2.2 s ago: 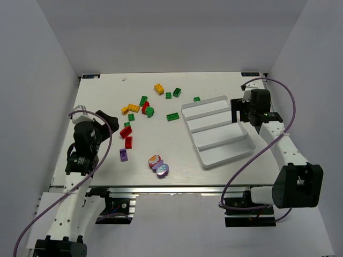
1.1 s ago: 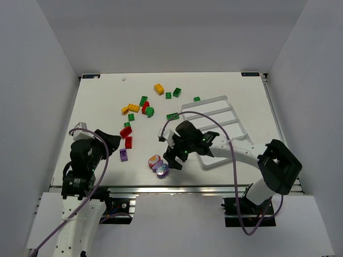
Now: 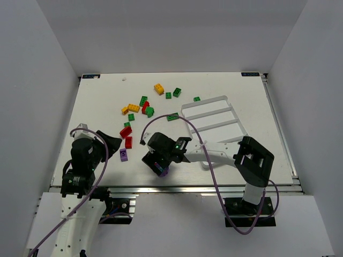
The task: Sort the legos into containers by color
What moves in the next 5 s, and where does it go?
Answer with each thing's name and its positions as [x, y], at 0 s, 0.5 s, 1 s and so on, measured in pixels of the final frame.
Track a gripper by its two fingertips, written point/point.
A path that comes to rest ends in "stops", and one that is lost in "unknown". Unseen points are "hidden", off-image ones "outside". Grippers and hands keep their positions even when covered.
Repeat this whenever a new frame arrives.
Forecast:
red rounded lego with flower print: hidden hidden hidden hidden [154, 135] [154, 132] [156, 129] [156, 129] [154, 128] [147, 126] [146, 125]
purple butterfly-shaped lego: [158, 165] hidden hidden hidden [160, 138] [161, 135] [163, 133] [163, 133] [160, 131] [154, 127] [153, 126]
purple rounded lego with blue print: [162, 170] [162, 170] [162, 170] [163, 159] [165, 140] [166, 138] [168, 137] [168, 137] [169, 137] [172, 139] hidden
robot's left gripper: [112, 146]/[121, 139] [114, 147]/[122, 140] [115, 147]/[123, 140] [122, 145]/[130, 138] [136, 135]/[142, 130] [154, 133]/[159, 130] [160, 138]/[167, 135] [159, 136]/[165, 134] [162, 136]/[165, 135] [158, 137]/[162, 136] [151, 131]/[155, 130]
robot's right gripper: [154, 171]/[164, 158] [156, 179]/[166, 166] [156, 176]/[165, 165] [165, 171]/[172, 161] [161, 148]/[163, 135] [162, 143]/[163, 130] [164, 142]/[164, 128] [164, 142]/[163, 128] [163, 142]/[163, 129] [162, 144]/[162, 130] [171, 145]/[171, 131]

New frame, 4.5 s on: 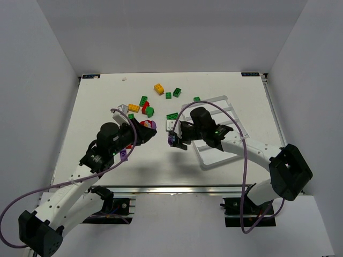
red rounded lego with flower print: [146, 125] [146, 125] [146, 125] [147, 126] [148, 125] [151, 124] [154, 124] [150, 124] [149, 124] stops
purple butterfly-shaped lego: [153, 126] [153, 126] [153, 125] [154, 126] [155, 126] [158, 125] [162, 125] [158, 125] [157, 125] stops
purple rounded lego with blue print: [173, 139] hidden hidden [217, 102] [218, 104] [219, 105] [219, 105] hidden hidden hidden hidden
robot's left gripper: [151, 131]/[156, 130] [150, 132]/[155, 130] [152, 131]/[156, 129] [152, 132]/[157, 130] [154, 131]/[158, 129] [159, 128]/[162, 128] [160, 129]/[163, 130] [156, 128]/[160, 130] stops
robot's right gripper: [170, 145]/[170, 132] [187, 115]/[194, 105] [202, 97]/[212, 93] [211, 102]/[222, 99] [210, 102]/[223, 98] [198, 104]/[203, 96] [178, 120]/[175, 109] [167, 121]/[164, 112] [164, 121]/[162, 113] [163, 121]/[159, 112] [159, 127]/[154, 119]

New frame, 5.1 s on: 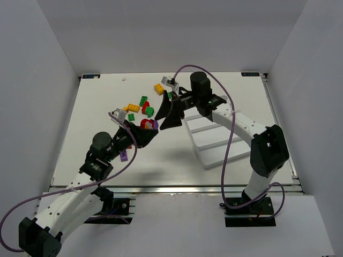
red rounded lego with flower print: [147, 125] [147, 124] [148, 124] [149, 124] [151, 123] [150, 123] [144, 119] [148, 117] [153, 116] [157, 114] [166, 112]
purple butterfly-shaped lego: [155, 126] [156, 125] [156, 125] [156, 124] [158, 125] [158, 126] [160, 126] [184, 111] [199, 105] [207, 104] [206, 108]
robot's left gripper: [154, 128]/[158, 130] [154, 128]/[158, 130] [155, 128]/[159, 130] [155, 128]/[159, 130] [154, 127]/[160, 130] [152, 127]/[158, 130] [153, 127]/[156, 129] [144, 121]/[149, 123] [152, 123]/[156, 123] [157, 122]/[161, 122] [160, 120]/[164, 120]
robot's right gripper: [159, 127]/[154, 119] [156, 126]/[152, 120] [155, 126]/[152, 122] [155, 126]/[153, 123] [155, 125]/[153, 122] [158, 123]/[155, 120] [158, 122]/[156, 119] [161, 122]/[159, 119] [188, 106]/[191, 103] [205, 96]/[210, 94] [206, 101]/[213, 98]

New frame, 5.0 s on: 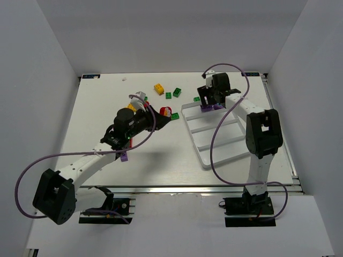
red rounded lego with flower print: [166, 112] [188, 110] [199, 112] [205, 115] [208, 121] stops
robot's left gripper: [166, 118]/[171, 118] [186, 116]/[191, 117] [196, 118]/[201, 120] [203, 117]/[208, 119] [203, 117]/[210, 120] [198, 111]/[198, 111] [149, 122]/[162, 119] [128, 132]/[141, 126] [116, 147]/[128, 138] [117, 154]/[130, 146] [115, 156]/[130, 149]
robot's right gripper: [203, 103]/[215, 98] [219, 86]/[219, 86] [224, 98]/[226, 97] [227, 98]/[230, 97] [227, 98]/[230, 97] [224, 104]/[228, 100] [199, 121]/[201, 113] [183, 122]/[186, 112] [178, 122]/[182, 113] stops

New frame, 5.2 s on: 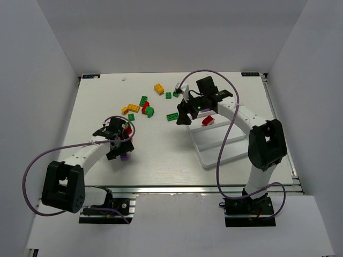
purple rectangular lego: [123, 155] [123, 155] [129, 152] [157, 134] [187, 106] [191, 105] [191, 108] [191, 111] stops
robot's left gripper: [116, 157]/[129, 151] [118, 157]/[129, 154] [122, 156]/[128, 154] [159, 128]/[165, 128] [187, 106]/[192, 108] [191, 105]/[196, 107] [191, 106]/[196, 108] [187, 104]/[196, 107] [168, 104]/[171, 104] [134, 125]/[148, 120] [127, 135]/[141, 128]
robot's right gripper: [177, 123]/[181, 114] [177, 123]/[181, 115] [177, 123]/[181, 114] [197, 100]/[197, 100] [208, 102]/[208, 102] [212, 101]/[212, 101] [212, 102]/[212, 101] [211, 103]/[213, 101] [208, 98]/[212, 93] [193, 86]/[202, 79] [192, 94]/[202, 89]

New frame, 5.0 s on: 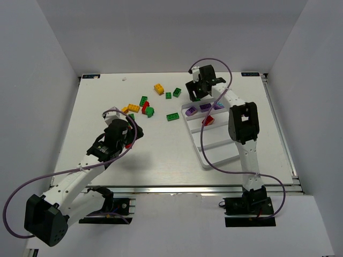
small green square lego: [197, 100] [197, 100] hidden [196, 99] [201, 105] [214, 120] [222, 130] [225, 134] stops
robot's left gripper: [127, 136]/[141, 129] [126, 137]/[140, 130] [125, 138]/[140, 130] [125, 137]/[139, 130] [127, 133]/[142, 126] [131, 123]/[145, 117] [131, 115]/[145, 109] [135, 106]/[149, 103] [141, 103]/[152, 103] [142, 104]/[151, 104] [144, 106]/[149, 107]
robot's right gripper: [191, 99]/[201, 94] [191, 101]/[200, 97] [192, 100]/[199, 98] [191, 97]/[195, 95] [192, 86]/[196, 84] [211, 115]/[215, 112] [218, 130]/[223, 127] [215, 129]/[224, 122] [211, 123]/[217, 115] [209, 121]/[215, 114] [208, 121]/[213, 114]

